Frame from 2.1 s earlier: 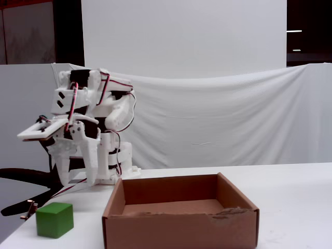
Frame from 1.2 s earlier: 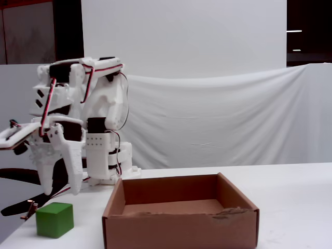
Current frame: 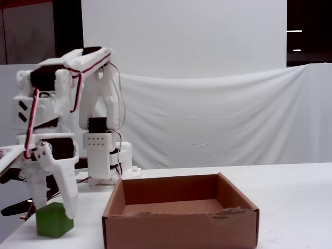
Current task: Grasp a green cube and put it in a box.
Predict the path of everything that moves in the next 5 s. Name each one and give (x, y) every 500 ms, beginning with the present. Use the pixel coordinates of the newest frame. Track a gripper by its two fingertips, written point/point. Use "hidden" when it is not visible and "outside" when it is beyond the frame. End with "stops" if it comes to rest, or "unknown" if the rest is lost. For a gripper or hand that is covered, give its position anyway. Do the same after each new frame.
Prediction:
green cube: (55, 220) (52, 212) (49, 204) (54, 187) (113, 158) (144, 171) (147, 194) (147, 202) stops
white robot gripper: (42, 213)/(72, 218) (40, 206)/(67, 210) (39, 199)/(62, 203) (44, 182)/(67, 185) (100, 158)/(127, 155) (130, 172)/(159, 168) (132, 196)/(161, 193) (120, 187)/(154, 183) (95, 164)/(133, 159) (79, 183)/(105, 181) (73, 191)/(94, 190)

